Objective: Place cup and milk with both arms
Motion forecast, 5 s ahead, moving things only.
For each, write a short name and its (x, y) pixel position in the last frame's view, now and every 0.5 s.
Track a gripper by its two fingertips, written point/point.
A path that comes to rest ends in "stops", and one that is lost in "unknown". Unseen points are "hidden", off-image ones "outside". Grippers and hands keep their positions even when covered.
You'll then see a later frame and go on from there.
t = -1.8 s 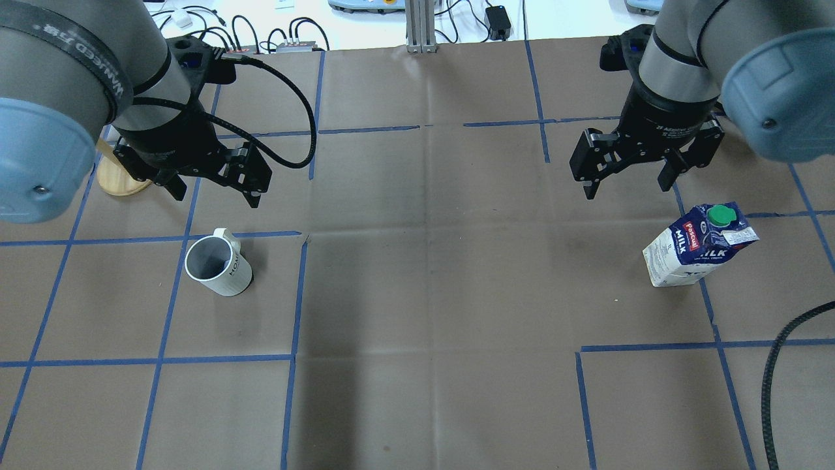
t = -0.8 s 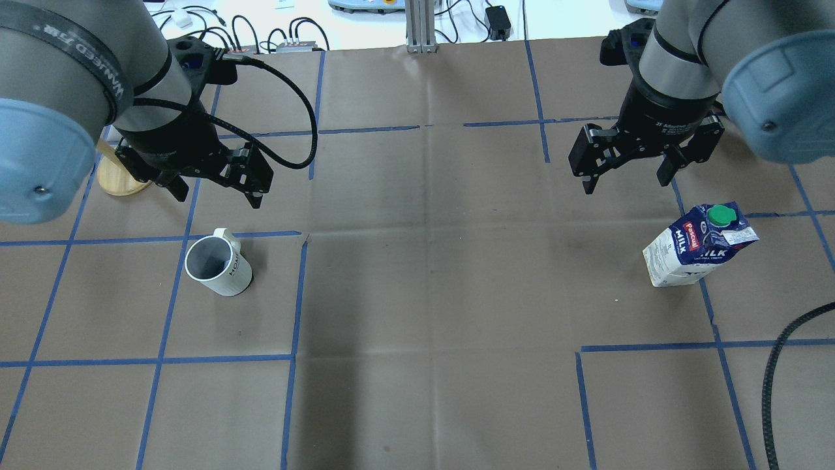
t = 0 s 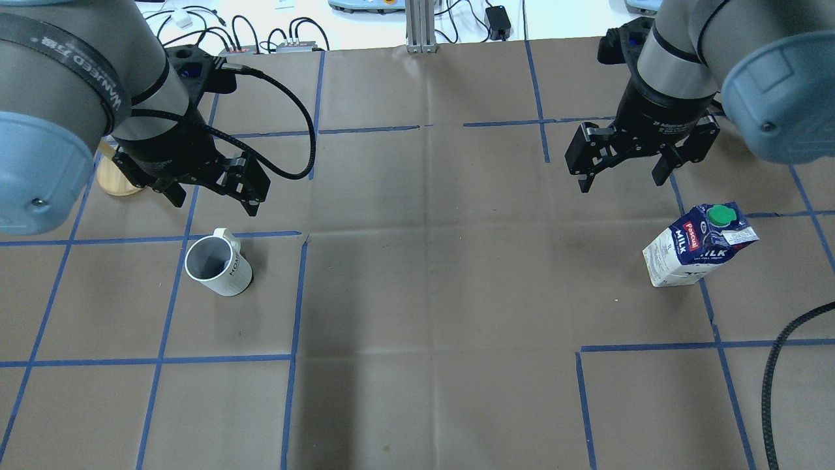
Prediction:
white mug: (219, 264) (219, 264) (219, 264) (219, 264) (219, 264) (219, 264) (220, 264) (221, 257) (225, 234) (268, 194) (337, 150)
robot's left gripper: (186, 202)/(252, 210) (160, 211)/(223, 215) (143, 222)/(198, 226) (165, 236)/(214, 239) (170, 254)/(218, 256) (170, 259)/(217, 260) (184, 267)/(217, 268) (200, 262)/(202, 262) (198, 242)/(200, 242) (236, 199)/(237, 199) (318, 148)/(320, 148)

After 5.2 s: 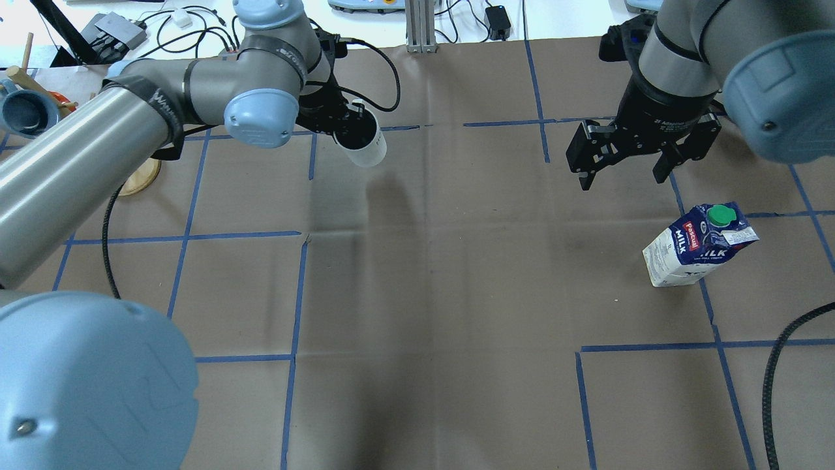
white mug: (360, 137) (378, 139) (385, 142) (391, 144) stops
robot's left gripper: (338, 139)/(340, 139) (358, 140)/(360, 140) (367, 146)/(368, 146) (374, 149)/(376, 149) (360, 145)/(388, 145) (325, 125)/(375, 125) (268, 142)/(331, 147) (235, 171)/(302, 177) stops
robot's right gripper: (587, 184)/(654, 178) (586, 184)/(654, 178) (585, 184)/(653, 178) (587, 183)/(654, 177) (592, 180)/(659, 173) (661, 168)/(728, 160) (736, 176)/(801, 167) (714, 209)/(774, 203) (702, 220)/(760, 215) (690, 228)/(746, 223) (689, 231)/(741, 227)

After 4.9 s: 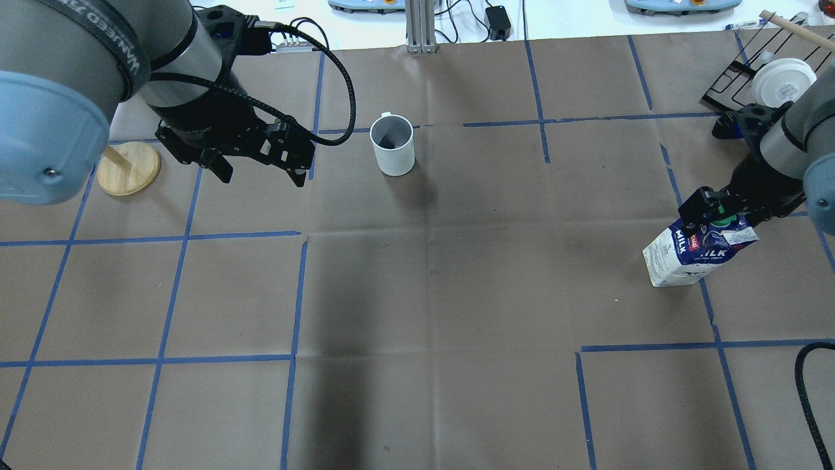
blue and white milk carton: (697, 245) (698, 245) (706, 220) (664, 178) (563, 135) (485, 129) (443, 131) stops
robot's left gripper: (234, 177)/(300, 180) (235, 177)/(301, 179) (234, 176)/(301, 178) (234, 174)/(301, 177) (233, 169)/(299, 171) (231, 165)/(297, 167) stops
robot's right gripper: (688, 230)/(743, 227) (696, 231)/(731, 229) (706, 201)/(744, 199) (686, 151)/(724, 146) (553, 106)/(589, 102) (447, 108)/(480, 105) (428, 108)/(460, 107) (425, 102)/(462, 103) (428, 87)/(479, 90) (468, 76)/(528, 76) (568, 121)/(636, 122)

